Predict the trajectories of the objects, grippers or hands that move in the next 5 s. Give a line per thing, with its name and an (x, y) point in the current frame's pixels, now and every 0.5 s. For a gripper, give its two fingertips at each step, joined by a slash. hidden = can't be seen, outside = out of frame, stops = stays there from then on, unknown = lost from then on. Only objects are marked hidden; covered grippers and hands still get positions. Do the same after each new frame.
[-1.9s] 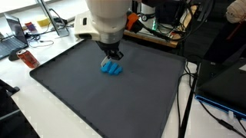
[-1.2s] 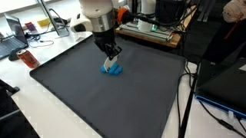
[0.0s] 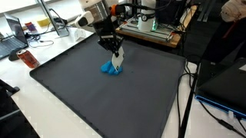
white dough scraper: (118, 59) (120, 60) (122, 61) (120, 61) (118, 61) (115, 60) (114, 58) (114, 55) (111, 54) (113, 55) (114, 58)
gripper: (116, 56)/(117, 56) (119, 58)/(120, 58) (121, 59)/(121, 58) (121, 58)/(121, 58) (119, 58)/(119, 58) (115, 57)/(116, 57) (114, 54)/(114, 54) (114, 52)/(115, 52) (111, 50)/(112, 50) (116, 51)/(117, 51) (116, 55)/(116, 55)

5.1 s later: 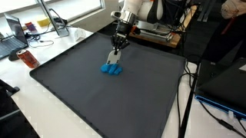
white dough scraper: (114, 58) (112, 58) (113, 58) (116, 58) (119, 51) (121, 44) (118, 45) (114, 47) (112, 48) (113, 50) (113, 51)
gripper: (115, 55)/(116, 55) (114, 54)/(114, 54) (116, 56)/(116, 56) (117, 54)/(117, 55) (120, 48)/(120, 48) (121, 40)/(121, 40) (121, 41)/(122, 41) (113, 40)/(113, 40) (109, 45)/(109, 46) (111, 48)/(111, 48) (110, 48)/(110, 48)

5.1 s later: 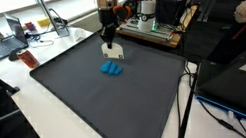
white dough scraper: (113, 51) (114, 56) (111, 62) (112, 64) (112, 66) (112, 67) (111, 66) (107, 65) (104, 63) (102, 62) (100, 60)
large blue dough piece: (106, 67) (106, 67) (106, 67) (106, 67) (106, 67) (106, 67) (106, 67) (102, 65) (99, 64) (97, 63) (95, 61)
gripper: (110, 48)/(110, 48) (111, 53)/(111, 54) (109, 58)/(109, 58) (110, 62)/(110, 62) (110, 63)/(110, 63) (110, 63)/(110, 64) (109, 63)/(109, 63) (105, 61)/(105, 62) (101, 59)/(100, 60) (98, 58)/(98, 58) (98, 56)/(97, 57)

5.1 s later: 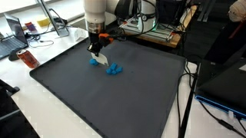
white dough scraper: (100, 59) (101, 55) (101, 51) (101, 52) (107, 54) (113, 57) (114, 61) (114, 64) (114, 66) (114, 68) (113, 63)
gripper: (97, 56)/(97, 56) (98, 51)/(98, 51) (98, 48)/(98, 48) (97, 47)/(97, 48) (104, 50)/(104, 50) (110, 53)/(110, 53) (110, 57)/(110, 57) (111, 61)/(110, 62) (111, 66)/(111, 66) (112, 65)/(112, 65) (110, 61)/(110, 61)

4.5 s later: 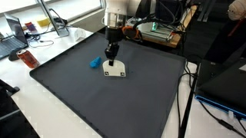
white dough scraper: (114, 69) (113, 62) (111, 55) (110, 49) (109, 51) (107, 51) (102, 50) (95, 46) (89, 46) (86, 50) (83, 53)
gripper: (112, 65)/(112, 65) (110, 60)/(110, 60) (108, 51)/(108, 51) (107, 46)/(107, 46) (106, 49)/(106, 50) (105, 51)/(105, 51) (99, 49)/(99, 50) (93, 44)/(93, 45) (86, 46)/(87, 47) (83, 50)/(83, 50) (81, 52)/(81, 53)

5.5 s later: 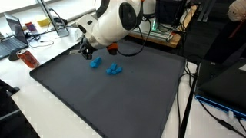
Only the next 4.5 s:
white dough scraper: (80, 51) (84, 49) (91, 48) (99, 48) (105, 49) (110, 48) (115, 48) (119, 48) (122, 48) (121, 49)
gripper: (80, 51)/(80, 52) (85, 49)/(85, 49) (90, 46)/(90, 47) (98, 47)/(98, 47) (103, 47)/(103, 48) (107, 46)/(107, 47) (113, 46)/(113, 46) (117, 46)/(117, 46) stops

